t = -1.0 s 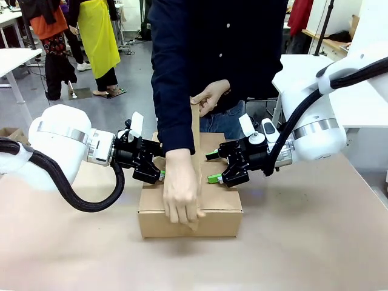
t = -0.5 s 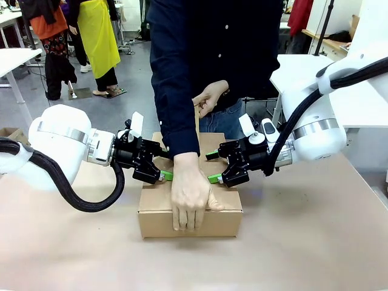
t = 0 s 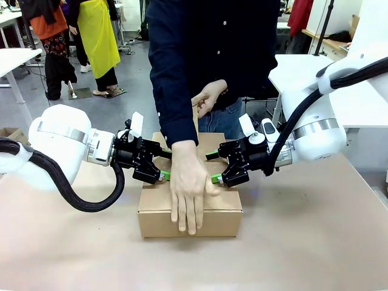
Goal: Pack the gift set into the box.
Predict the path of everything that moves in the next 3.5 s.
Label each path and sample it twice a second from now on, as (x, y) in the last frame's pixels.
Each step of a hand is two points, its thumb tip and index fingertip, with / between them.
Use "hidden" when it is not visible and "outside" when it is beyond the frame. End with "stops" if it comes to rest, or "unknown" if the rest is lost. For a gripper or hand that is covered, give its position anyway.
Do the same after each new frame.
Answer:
brown packing tape strip: (191, 171) (191, 172) (190, 173) (190, 175) (190, 179) stops
brown tape roll: (191, 110) (192, 110) (193, 110) (195, 115) (198, 123) (204, 122) (219, 125) hidden
hand on the left: (219, 192)/(199, 227) (216, 167)/(199, 201) (213, 142)/(198, 174) (210, 125)/(198, 154) (206, 114)/(197, 138) (200, 117)/(200, 133) (200, 118)/(202, 129) outside
hand on the right: (191, 104)/(197, 113) (192, 106)/(198, 115) (193, 108)/(199, 116) (195, 114)/(201, 122) (198, 124)/(203, 130) (201, 125)/(210, 131) (215, 126)/(224, 132) (225, 134)/(233, 140)

